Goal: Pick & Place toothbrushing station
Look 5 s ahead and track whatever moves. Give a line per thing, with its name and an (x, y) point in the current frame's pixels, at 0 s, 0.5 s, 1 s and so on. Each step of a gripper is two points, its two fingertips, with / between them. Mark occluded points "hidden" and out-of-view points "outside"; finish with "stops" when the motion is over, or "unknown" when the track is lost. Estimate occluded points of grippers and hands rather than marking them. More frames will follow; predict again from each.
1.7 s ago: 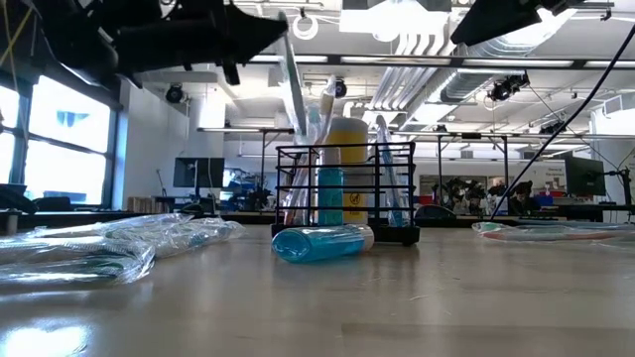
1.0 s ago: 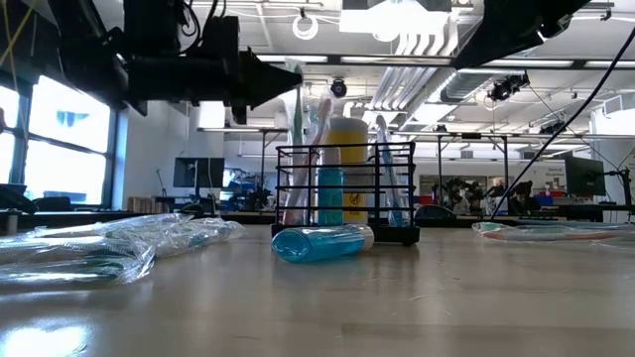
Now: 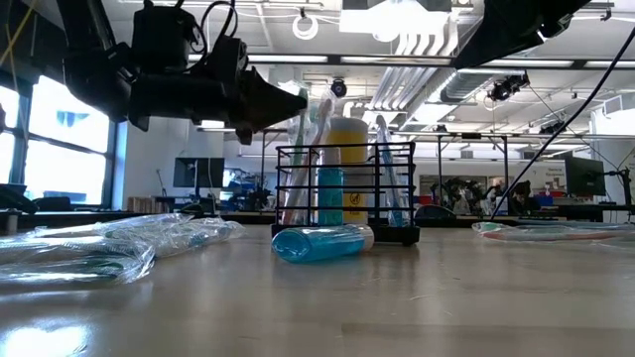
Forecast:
robot's left gripper: (306, 110)/(307, 106) (304, 102)/(304, 90) (287, 78)/(284, 63) (217, 106)/(210, 85) (187, 141)/(180, 122) (190, 142)/(184, 122) (190, 142)/(185, 123) (189, 147)/(184, 129) stops
robot's right gripper: (454, 66)/(466, 64) (455, 67)/(466, 64) (452, 71)/(459, 70) outside/(404, 10) (392, 98)/(363, 102) (381, 85)/(350, 93) (387, 85)/(345, 90) (383, 135)/(335, 126) (403, 188)/(339, 178) (414, 212)/(347, 208) (379, 255)/(327, 234)

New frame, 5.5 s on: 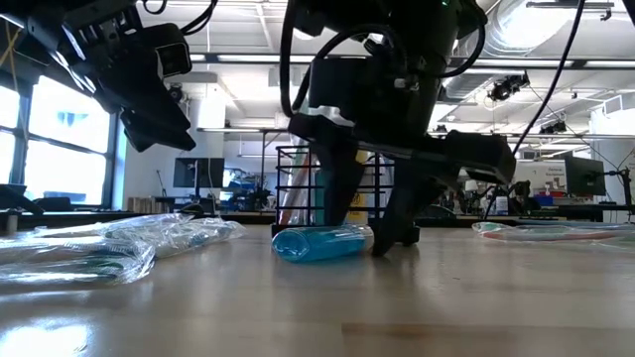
small blue mouthwash bottle: (322, 243) (330, 244) (334, 214) (338, 136) (342, 57) (350, 73) (363, 95) (364, 107) (364, 118) (366, 129) (364, 151)
robot's left gripper: (191, 145)/(185, 128) (190, 146)/(184, 129) (189, 146)/(184, 129) (189, 147)/(184, 129) (185, 165)/(180, 151) (195, 158)/(190, 142) (204, 146)/(198, 127) stops
robot's right gripper: (389, 273)/(345, 253) (385, 269)/(367, 261) (367, 213)/(354, 201) (341, 128)/(332, 114) (356, 55)/(347, 41) (370, 67)/(358, 56) (377, 83)/(367, 75) (378, 95)/(368, 87) (377, 111)/(366, 104) (379, 117)/(366, 110) (381, 124)/(367, 117)

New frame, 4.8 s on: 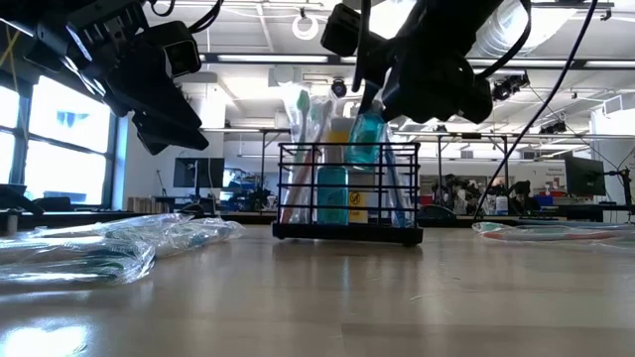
small blue mouthwash bottle: (367, 136) (358, 175) (368, 185) stops
robot's right gripper: (379, 121)/(366, 114) (384, 127)/(365, 119) (380, 124)/(362, 115) (376, 108)/(359, 98) (373, 48)/(366, 31) (434, 28)/(438, 23) (510, 108)/(517, 105) (497, 198)/(506, 197) (508, 238)/(515, 234) stops

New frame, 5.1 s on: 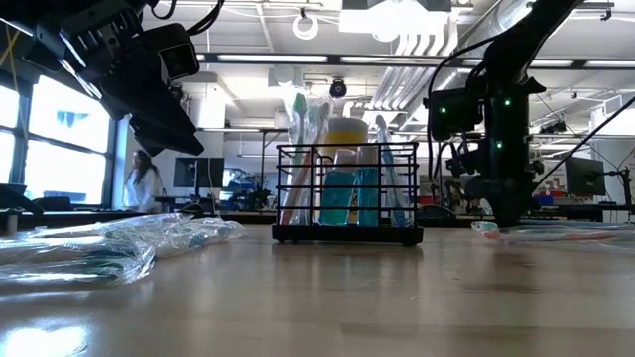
wrapped teal-headed toothbrush: (542, 229) (544, 229) (545, 229) (550, 220) (491, 131) (410, 58) (389, 77) (389, 108) (390, 136) (391, 146) (394, 145)
robot's left gripper: (198, 150)/(190, 133) (198, 150)/(190, 133) (197, 151)/(189, 134) (197, 151)/(189, 134) (197, 151)/(189, 135) (197, 153)/(188, 137) (196, 169)/(187, 155) (203, 173)/(195, 159) stops
robot's right gripper: (505, 233)/(511, 229) (509, 231)/(517, 226) (519, 244)/(527, 241) (523, 235)/(524, 235) (458, 124)/(458, 124) outside (376, 42)/(376, 43) (384, 73)/(384, 73) (386, 108)/(386, 108) (383, 131)/(383, 131) (395, 98)/(395, 98)

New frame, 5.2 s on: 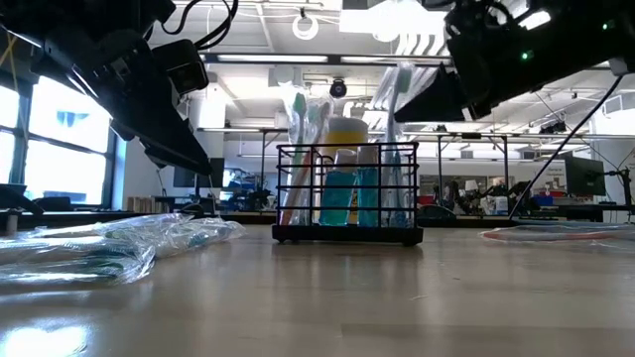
wrapped dark purple toothbrush: (109, 227) (109, 227) (109, 227) (109, 227) (106, 228) (104, 224) (122, 189) (149, 86) (213, 27) (211, 2) (267, 8)
robot's left gripper: (207, 172)/(200, 159) (206, 171)/(199, 158) (188, 154)/(186, 142) (152, 193)/(162, 188) (140, 228)/(153, 227) (147, 230)/(148, 231) (190, 185)/(190, 185) (204, 79)/(204, 79) outside outside outside
robot's right gripper: (396, 116)/(396, 117) (396, 97)/(403, 104) (429, 14)/(427, 33) (422, 32)/(422, 48) (422, 40)/(422, 55) (426, 55)/(426, 71) (418, 78)/(420, 89) (405, 101)/(410, 108) (403, 80)/(406, 88) outside outside

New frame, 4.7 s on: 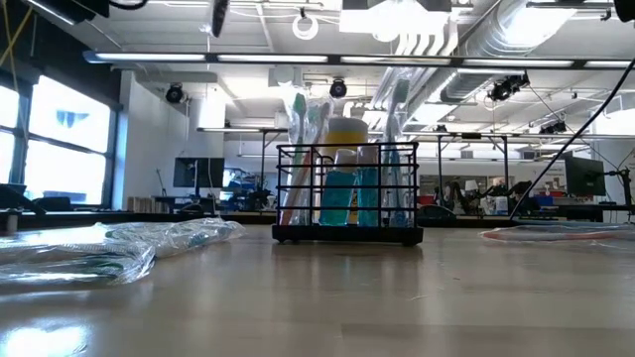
wrapped dark purple toothbrush: (221, 1) (298, 12) (332, 21) (365, 31) (378, 36) (381, 38) (380, 39) (377, 41) (378, 44) (395, 45) (436, 38)
robot's left gripper: outside outside outside outside outside outside outside outside outside outside (349, 20)/outside

